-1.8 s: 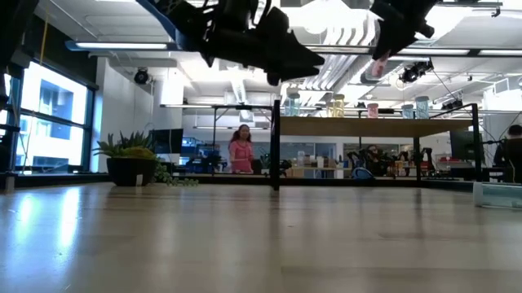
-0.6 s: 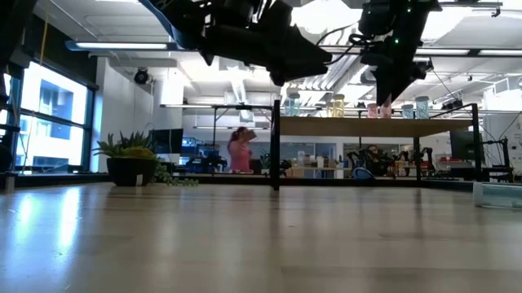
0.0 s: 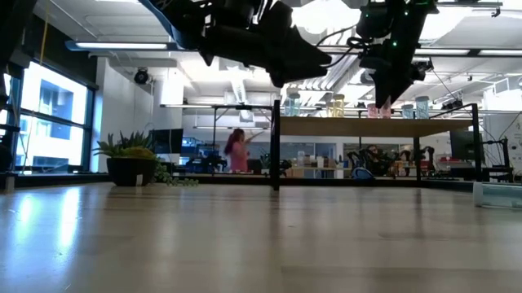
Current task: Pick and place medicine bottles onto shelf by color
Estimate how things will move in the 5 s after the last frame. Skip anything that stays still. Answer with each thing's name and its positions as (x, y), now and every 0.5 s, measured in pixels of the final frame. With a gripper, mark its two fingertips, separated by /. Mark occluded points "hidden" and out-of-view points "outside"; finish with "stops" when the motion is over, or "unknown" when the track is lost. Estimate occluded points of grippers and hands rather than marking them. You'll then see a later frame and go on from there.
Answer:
robot's left gripper: (327, 71)/(331, 61) (324, 77)/(329, 68) (309, 72)/(314, 64) (259, 53)/(258, 39) (187, 57)/(177, 40) (90, 46)/(61, 19) outside outside outside outside outside
robot's right gripper: (379, 109)/(385, 110) (376, 100)/(384, 101) (384, 74)/(392, 77) (390, 72)/(395, 77) (385, 70)/(388, 76) (386, 75)/(389, 83) (380, 37)/(381, 51) (376, 31)/(378, 45) stops

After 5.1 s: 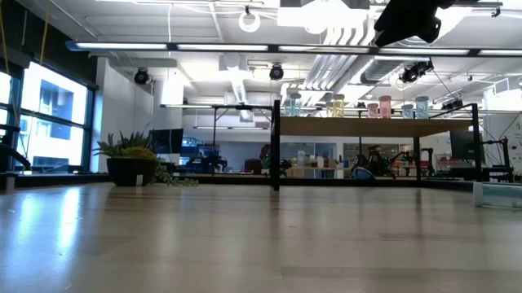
clear bottle with dark red pills: hidden hidden hidden hidden hidden (113, 41) (206, 55) (265, 62) (268, 61) (266, 63) (271, 58)
robot's left gripper: outside outside outside outside outside (146, 78)/(137, 70) (254, 77)/(251, 72) (273, 87)/(274, 85) (275, 85)/(276, 82) (274, 86)/(274, 83) (280, 79)/(281, 76)
robot's right gripper: (376, 32)/(377, 45) (376, 32)/(377, 45) (376, 32)/(377, 45) (373, 27)/(375, 42) outside/(377, 0) outside outside/(353, 1) outside/(324, 9) (297, 11)/(293, 23) (269, 28)/(267, 39) (260, 39)/(261, 50)

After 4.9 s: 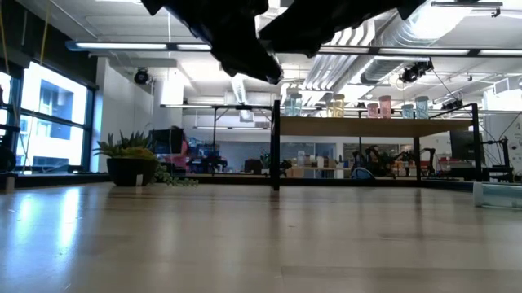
clear bottle with dark red pills: (271, 59) (272, 56) (272, 56) (293, 45) (314, 33) (339, 27) (375, 56) (399, 71) (418, 80) (430, 88) (436, 97)
robot's left gripper: (278, 82)/(278, 78) (281, 78)/(282, 74) (281, 78)/(282, 74) (282, 78)/(283, 72) (281, 78)/(282, 71) (259, 27)/(259, 16) (243, 45)/(242, 34) (240, 52)/(240, 41) stops
robot's right gripper: (260, 38)/(261, 49) (261, 40)/(261, 49) (261, 41)/(261, 48) (264, 41)/(264, 47) (290, 26)/(292, 31) (332, 13)/(334, 17) (365, 47)/(369, 50) (391, 63)/(397, 66) (410, 66)/(419, 68) (423, 78)/(432, 79) (427, 87)/(437, 87)

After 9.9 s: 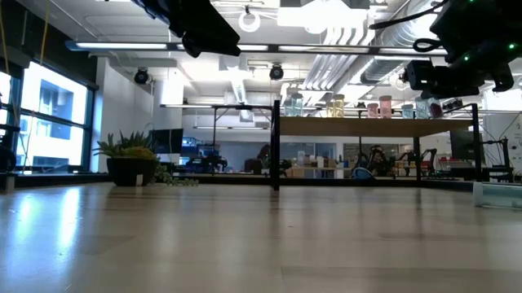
robot's left gripper: (240, 53)/(239, 42) (240, 53)/(239, 42) (240, 53)/(239, 42) (240, 53)/(239, 42) (239, 54)/(238, 43) (239, 54)/(238, 44) (232, 64)/(230, 55) stops
robot's right gripper: (422, 97)/(433, 97) (420, 97)/(435, 98) (424, 92)/(438, 93) (420, 76)/(434, 77) (398, 61)/(406, 68) (404, 54)/(408, 71) (445, 64)/(449, 85) (499, 49)/(503, 77) (511, 0)/(512, 38) outside outside

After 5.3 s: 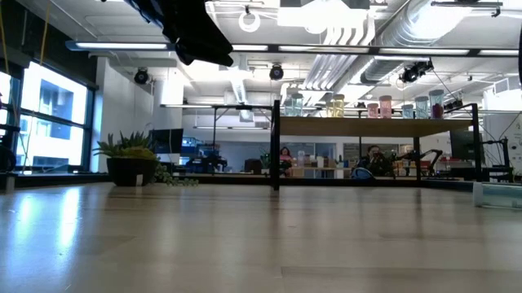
yellow medicine bottle: hidden hidden hidden hidden hidden (402, 72) (334, 50) (305, 41) (297, 36) (298, 35) (303, 25)
robot's left gripper: (232, 63)/(232, 52) (232, 64)/(232, 52) (232, 64)/(232, 52) (232, 64)/(232, 52) (232, 63)/(229, 52) (240, 47)/(235, 28) (273, 58)/(270, 39) (294, 49)/(292, 27) (295, 51)/(293, 31) (294, 47)/(294, 36) (301, 33)/(301, 22)
robot's right gripper: outside outside outside outside outside (413, 58)/(415, 70) (340, 37)/(341, 50) (315, 35)/(317, 47) (307, 22)/(309, 36) (307, 22)/(308, 37) outside/(310, 15)

